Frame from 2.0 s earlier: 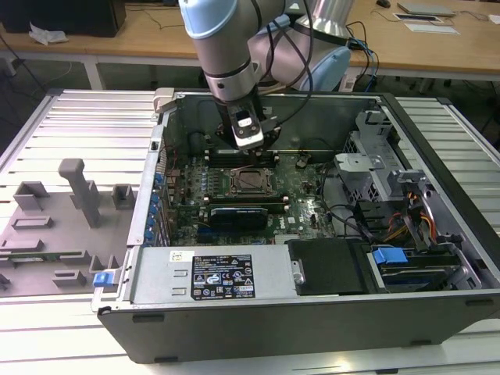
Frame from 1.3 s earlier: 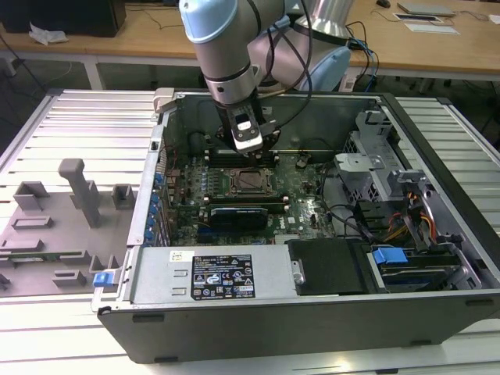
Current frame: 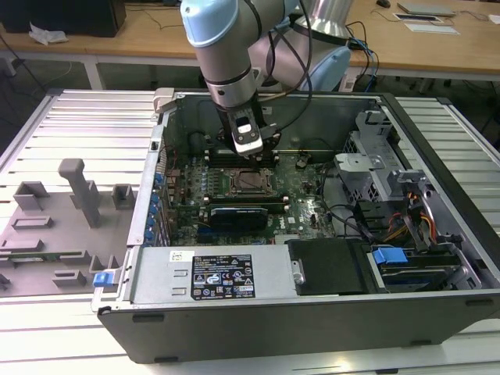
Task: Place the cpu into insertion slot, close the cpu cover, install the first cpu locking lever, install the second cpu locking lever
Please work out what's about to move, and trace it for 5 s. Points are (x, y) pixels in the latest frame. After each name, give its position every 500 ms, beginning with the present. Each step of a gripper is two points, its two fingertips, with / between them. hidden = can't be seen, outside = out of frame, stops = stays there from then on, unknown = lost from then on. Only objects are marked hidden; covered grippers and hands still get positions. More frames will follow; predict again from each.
gripper: (257, 167)/(257, 167) (257, 167)/(257, 167) (257, 166)/(257, 166) (258, 162)/(257, 162) (258, 157)/(258, 157) (259, 148)/(259, 148) (259, 146)/(259, 146) (255, 147)/(255, 147) (249, 149)/(249, 149) (249, 151)/(248, 151) (247, 154)/(247, 154)

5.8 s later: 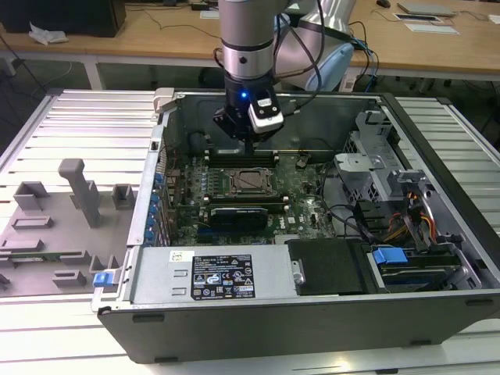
gripper: (250, 154)/(250, 154) (249, 158)/(249, 158) (249, 161)/(249, 161) (248, 164)/(248, 164) (249, 166)/(249, 166) (254, 167)/(253, 167) stops

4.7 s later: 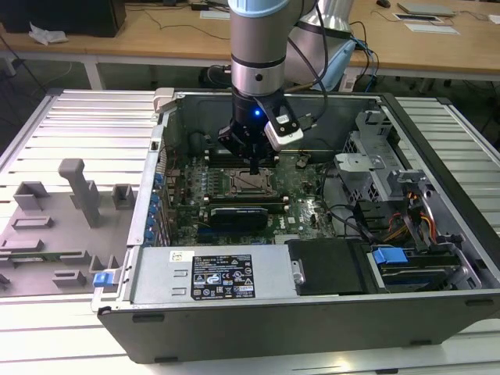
gripper: (254, 172)/(254, 172) (255, 169)/(254, 169) (255, 174)/(254, 174) (255, 182)/(254, 182) (253, 183)/(252, 183) (249, 185)/(249, 185) (245, 189)/(245, 189) (242, 192)/(242, 192) (237, 192)/(237, 192) stops

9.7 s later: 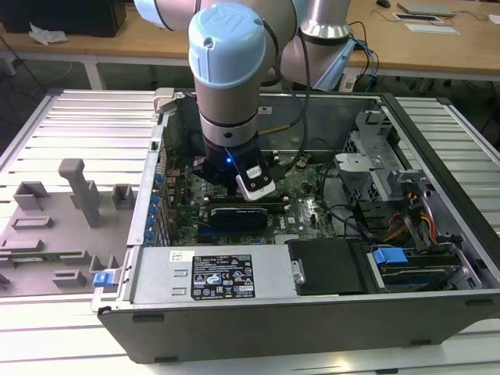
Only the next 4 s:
gripper: (233, 192)/(233, 192) (232, 191)/(232, 191) (232, 191)/(231, 191) (231, 191)/(231, 191) (231, 192)/(230, 192) (231, 186)/(230, 186) (232, 182)/(232, 182) (239, 185)/(239, 185) (252, 184)/(252, 184)

